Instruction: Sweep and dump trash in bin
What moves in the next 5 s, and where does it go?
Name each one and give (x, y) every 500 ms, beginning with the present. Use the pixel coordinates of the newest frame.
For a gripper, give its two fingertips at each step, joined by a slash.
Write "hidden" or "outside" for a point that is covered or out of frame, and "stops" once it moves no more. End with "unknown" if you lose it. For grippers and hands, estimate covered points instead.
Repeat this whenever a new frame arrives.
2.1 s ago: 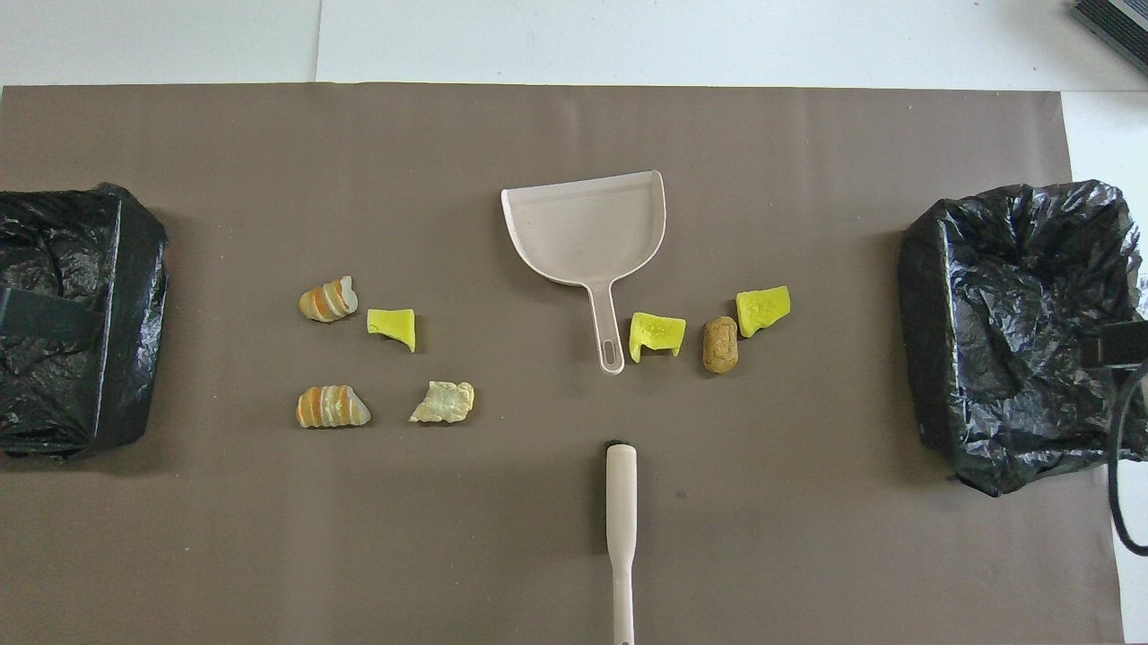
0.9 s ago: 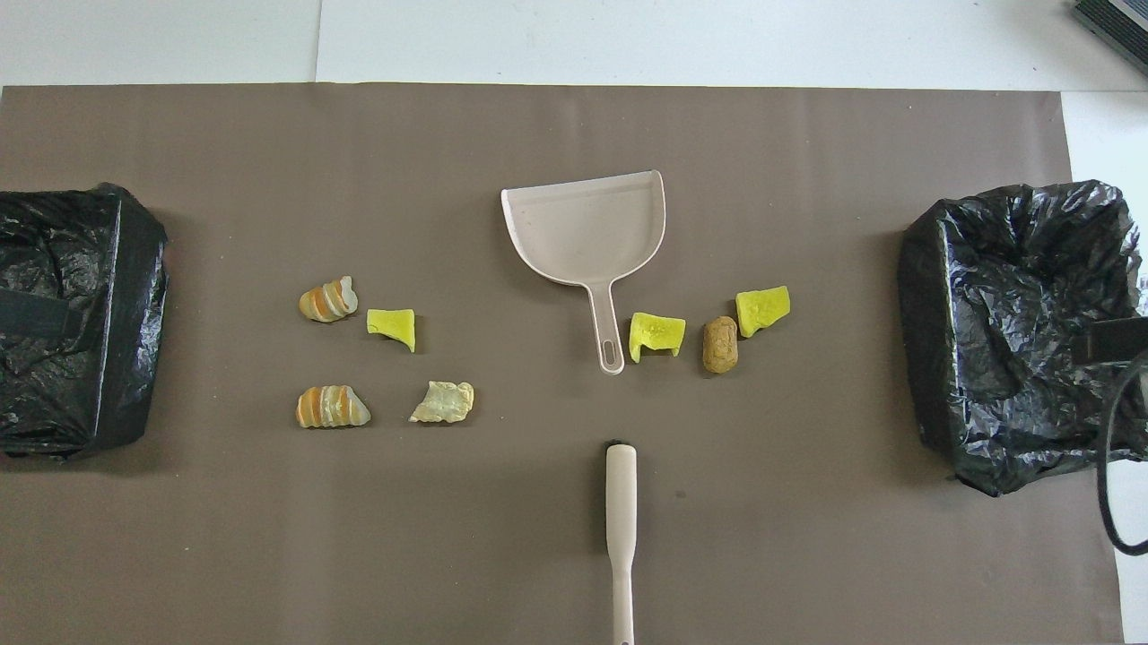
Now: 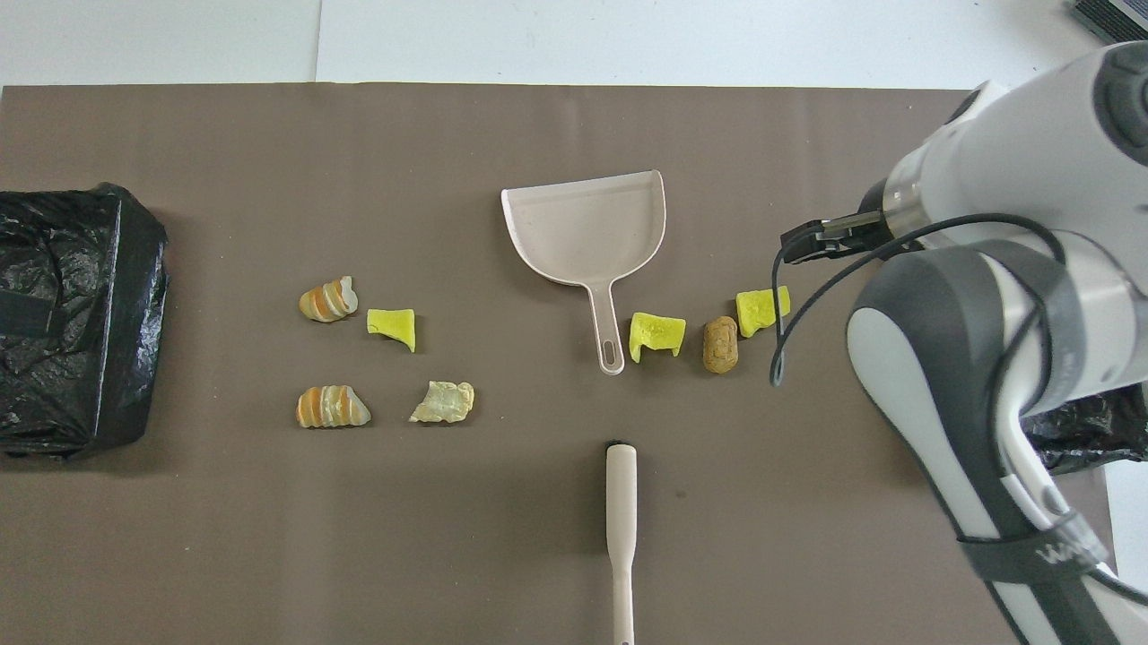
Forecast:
beige dustpan: (585, 262) (585, 262) (585, 262) (577, 259) (569, 256) (581, 258) (608, 286) (610, 310) (610, 317) stops
robot's left gripper: (52, 323)/outside (86, 329)/outside (93, 334)/outside (104, 337)/outside (118, 340)/(3, 318) (164, 355)/(53, 329) (371, 409)/(276, 386) (530, 509)/(448, 488) (641, 588)/(567, 571) (662, 611)/(595, 597) (636, 613)/(600, 607)
robot's right gripper: (865, 239)/(783, 252) (720, 269)/(649, 276) (647, 315)/(583, 333) (637, 321)/(587, 339) (623, 322)/(602, 330) (661, 296)/(646, 314) (686, 286)/(683, 308) (686, 298)/(686, 321) (687, 303)/(687, 326) (689, 310)/(689, 332) (690, 313)/(690, 335)

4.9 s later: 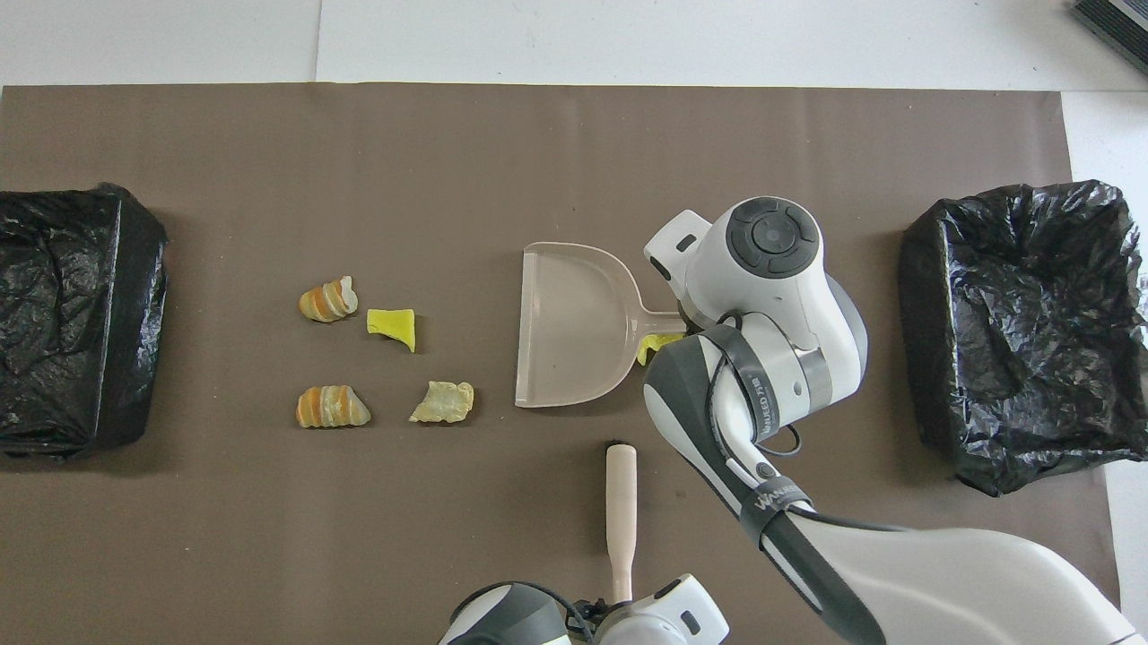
beige dustpan: (610, 324) (602, 332) (592, 341) (574, 345) stops
beige hand brush: (621, 546) (537, 528) (438, 505) (325, 500) (301, 504) (371, 462) (467, 436) (489, 406) (379, 356) (247, 338) (308, 366)
small striped pastry piece: (328, 299) (328, 299) (328, 299) (328, 299) (328, 299) (328, 299) (328, 299) (328, 299) (328, 299) (329, 299) (368, 300)
large striped pastry piece: (334, 407) (334, 407) (334, 407) (334, 407) (337, 406) (393, 396) (484, 383) (497, 383) stops
pale bread scrap: (443, 403) (443, 403) (443, 403) (443, 403) (443, 403) (461, 403) (529, 402) (542, 396) stops
small yellow-green sponge piece: (393, 328) (393, 328) (393, 328) (393, 328) (393, 328) (398, 327) (416, 326) (416, 326) (416, 326) (416, 326) (424, 331)
robot's left gripper: (639, 611)/(602, 605) (602, 617)/(583, 615) (478, 573)/(455, 577) (349, 541)/(328, 550) (332, 545)/(312, 556) (403, 498)/(384, 506) (493, 486)/(474, 490) (525, 464)/(506, 467) (389, 397)/(369, 399) (248, 391)/(228, 391) (303, 414)/(284, 411)
robot's right gripper: (690, 312)/(690, 335) (690, 316)/(690, 338) (676, 324)/(677, 347) (653, 334)/(653, 357) stops

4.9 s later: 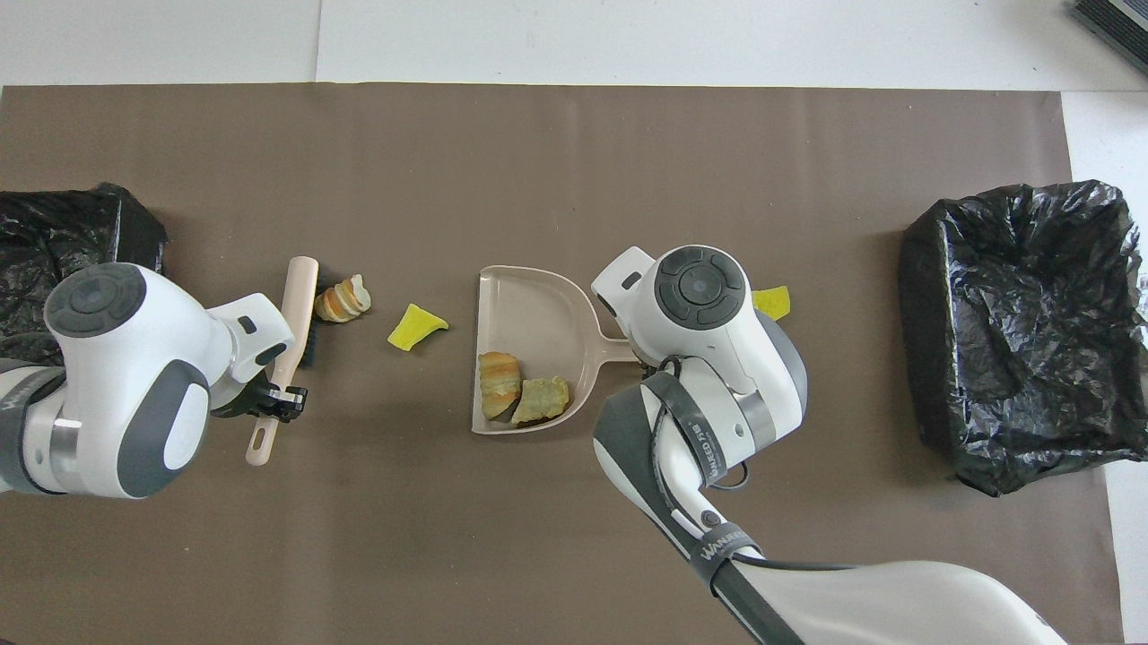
beige dustpan: (569, 349) (569, 349) (569, 349) (569, 349) (569, 349) (572, 349) (613, 341) (711, 317) (884, 276) (1021, 292) (1076, 316)
beige hand brush: (283, 360) (416, 396) (473, 419) (478, 409) (472, 396) (458, 401) (445, 426) (480, 493) (533, 529) (536, 533) (544, 539)
small striped pastry piece: (343, 299) (474, 308) (519, 316) (520, 317) (522, 319) (525, 318) (566, 308) (657, 281) (826, 242) (965, 259) (1006, 290)
large striped pastry piece: (499, 385) (502, 386) (510, 389) (511, 389) (509, 389) (509, 386) (549, 377) (642, 356) (804, 321) (934, 338) (976, 368)
pale bread scrap: (542, 400) (543, 400) (548, 399) (549, 398) (549, 398) (552, 397) (593, 389) (691, 369) (856, 339) (990, 358) (1035, 375)
small yellow-green sponge piece: (416, 326) (459, 350) (478, 351) (475, 337) (485, 326) (494, 329) (533, 321) (619, 297) (784, 255) (917, 274) (956, 307)
robot's left gripper: (283, 411)/(264, 409) (416, 451)/(398, 445) (476, 479)/(457, 473) (474, 466)/(455, 461) (473, 453)/(454, 449) (460, 459)/(440, 455) (449, 481)/(429, 480) (495, 548)/(474, 549) (547, 581)/(527, 583) (550, 585)/(531, 587) (559, 600)/(540, 602)
robot's right gripper: (649, 339)/(649, 362) (649, 339)/(649, 362) (649, 339)/(649, 362) (649, 340)/(649, 362) (649, 340)/(649, 362) (650, 340)/(650, 362) (694, 332)/(694, 355) (801, 298)/(802, 323) (992, 274)/(991, 301) outside outside

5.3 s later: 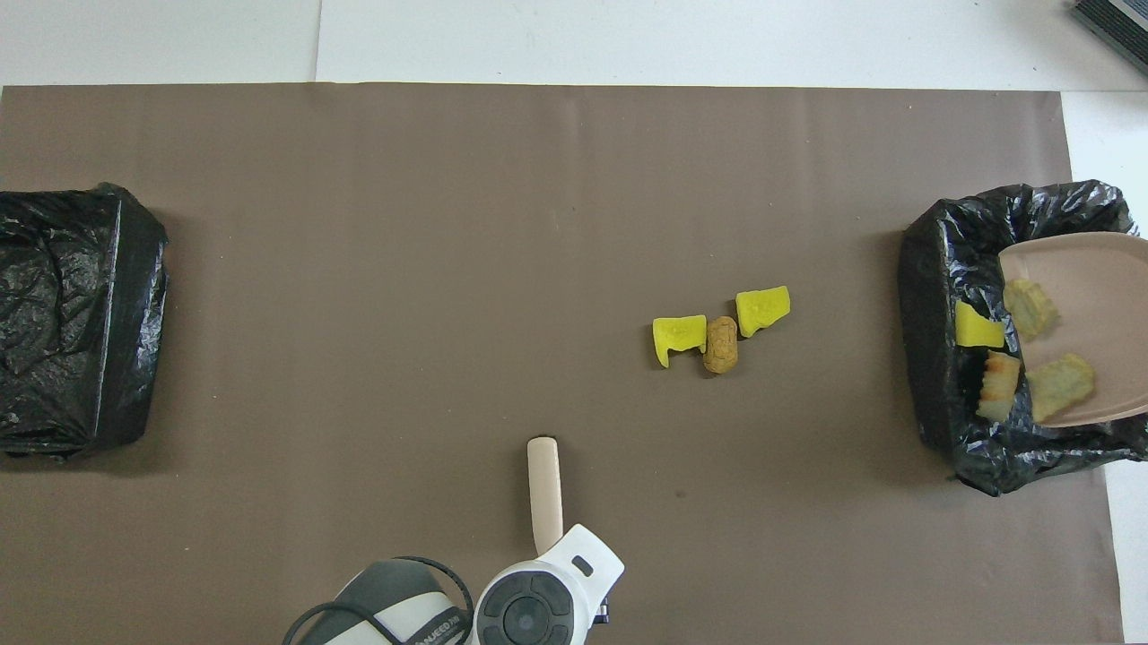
beige dustpan: (1107, 330) (1112, 333) (1091, 319) (905, 249) (718, 233) (605, 254) (547, 263) stops
small striped pastry piece: (1030, 306) (991, 301) (990, 301) hidden hidden (990, 301) stops
pale bread scrap: (1060, 385) (1027, 368) hidden hidden hidden (1037, 392) stops
robot's left gripper: (563, 607)/(543, 609) (578, 594)/(522, 597) (517, 433)/(441, 434) (324, 300)/(225, 297) (136, 285)/(20, 278) (120, 297)/(3, 285) (114, 300)/outside (112, 300)/outside (111, 301)/outside (113, 319)/outside (170, 305)/(58, 288)
robot's right gripper: outside outside outside (1057, 309)/(1035, 336) (781, 303)/(756, 317) (618, 315)/(594, 318) (555, 324)/(532, 324) (601, 320)/(536, 318) (633, 434)/(556, 435) (621, 564)/(547, 566) (603, 588)/(534, 590)

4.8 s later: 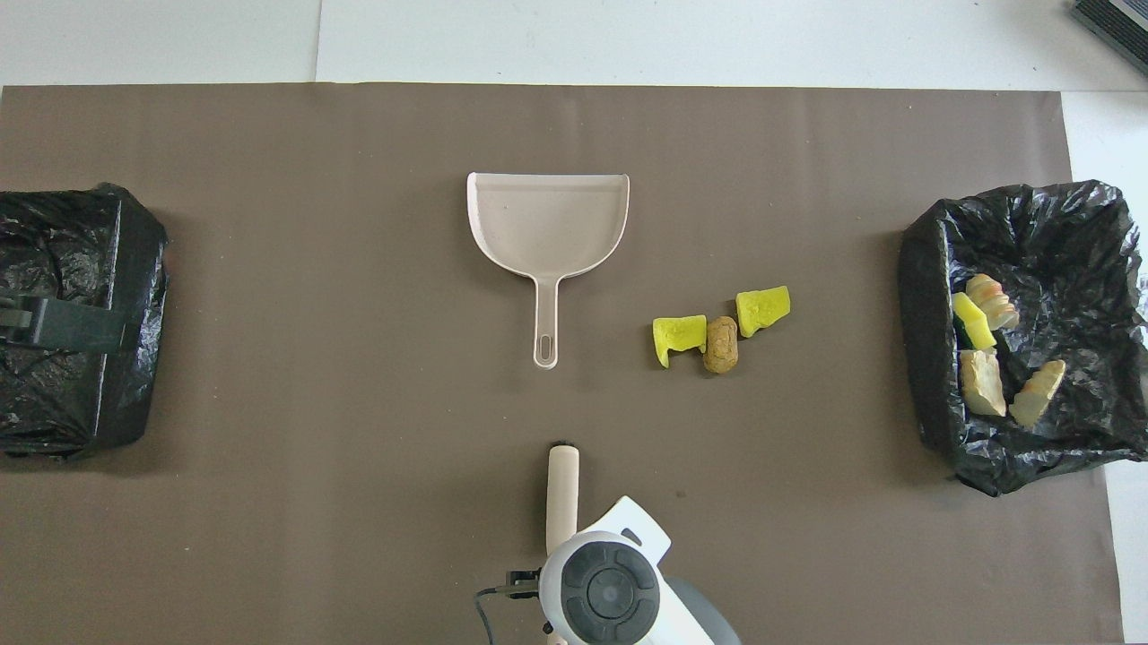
beige dustpan: (547, 262) (547, 262) (547, 262) (547, 262) (548, 260) (549, 255) (539, 251) (518, 289) (495, 338) (484, 369) (483, 370)
beige hand brush: (561, 546) (561, 546) (561, 546) (596, 546) (670, 520) (757, 477) (838, 427) (876, 391) (851, 376) (794, 384) (718, 406)
notched yellow sponge piece: (680, 337) (680, 337) (680, 337) (680, 337) (680, 337) (680, 337) (680, 337) (680, 337) (680, 337) (660, 341) (617, 343)
yellow sponge piece: (762, 310) (762, 310) (762, 310) (762, 310) (762, 310) (762, 310) (762, 310) (762, 310) (762, 310) (731, 318) (667, 347)
brown nugget: (719, 344) (719, 344) (719, 344) (719, 344) (719, 344) (719, 344) (719, 344) (719, 344) (719, 344) (704, 354) (655, 384)
robot's left gripper: (123, 337)/(7, 323) (371, 278)/(283, 260) (532, 283)/(463, 272) (554, 297)/(486, 288) (572, 312)/(510, 309) (550, 310)/(528, 309) (509, 322)/(487, 315) (448, 354)/(435, 334) (415, 375)/(409, 353) (408, 385)/(407, 362) (405, 381)/(405, 358)
robot's right gripper: (610, 579)/(540, 580) (602, 600)/(534, 600) (582, 605)/(548, 605) (593, 614)/(574, 614) (685, 577)/(664, 577) (776, 530)/(755, 532) (874, 480)/(853, 484) (910, 433)/(890, 438) (885, 412)/(867, 419) (821, 426)/(803, 431) (736, 452)/(719, 458)

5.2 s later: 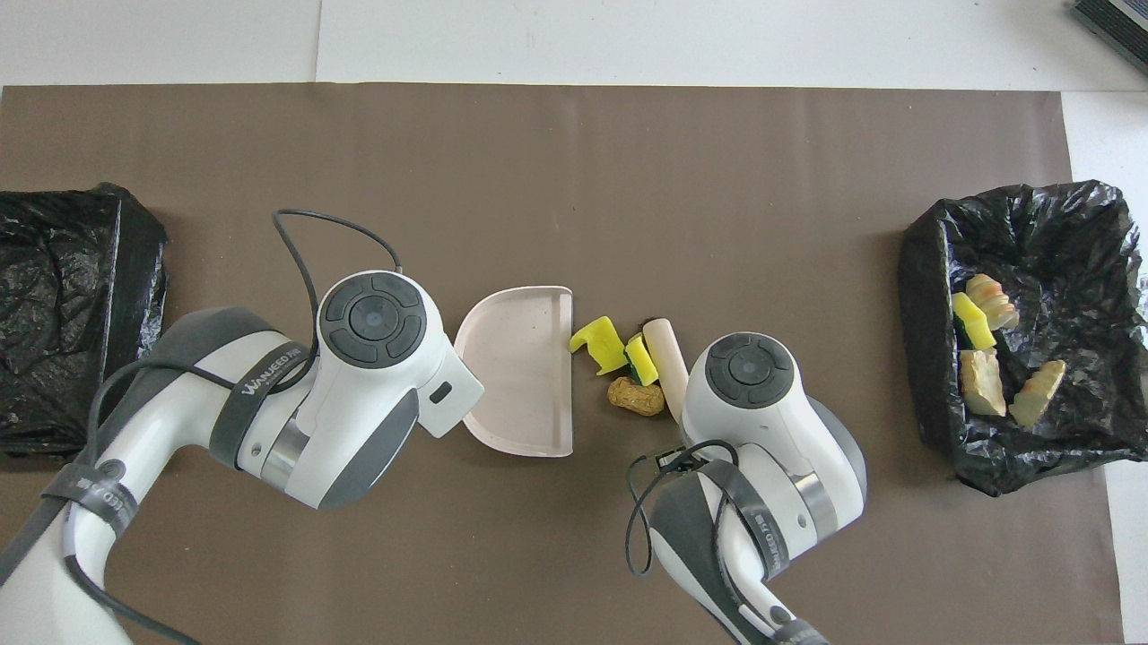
beige dustpan: (483, 371) (490, 382) (491, 383) (489, 384) (478, 386) (461, 383) (457, 382) (457, 382) (449, 379) (343, 352) (239, 326)
beige hand brush: (687, 416) (623, 444) (612, 472) (602, 490) (604, 480) (636, 484) (628, 523) (621, 540) stops
notched yellow sponge piece: (599, 344) (548, 340) (546, 343) (544, 347) (533, 349) (514, 347) (511, 346) (511, 346) (505, 343) (397, 314) (291, 285)
yellow sponge piece: (640, 358) (575, 380) (549, 387) (528, 393) (519, 394) (502, 392) (499, 391) (499, 391) (492, 388) (384, 365) (278, 342)
brown nugget: (635, 396) (581, 426) (565, 431) (551, 436) (541, 436) (525, 433) (522, 432) (522, 432) (518, 429) (414, 406) (312, 383)
robot's left gripper: (410, 379)/(410, 356) (416, 387)/(417, 363) (417, 388)/(418, 365) (417, 389)/(418, 366) (407, 394)/(407, 371) (382, 395)/(382, 372) (382, 394)/(381, 372) (383, 394)/(382, 371) (380, 392)/(380, 369) (297, 354)/(297, 330) (118, 363)/(115, 337)
robot's right gripper: (712, 458)/(695, 464) (642, 492)/(625, 496) (621, 533)/(604, 538) (640, 568)/(622, 573) (641, 557)/(622, 562) (682, 553)/(661, 555) (641, 599)/(622, 599) (637, 602)/(618, 602) (634, 602)/(615, 602) (644, 600)/(603, 601) (656, 596)/(588, 599)

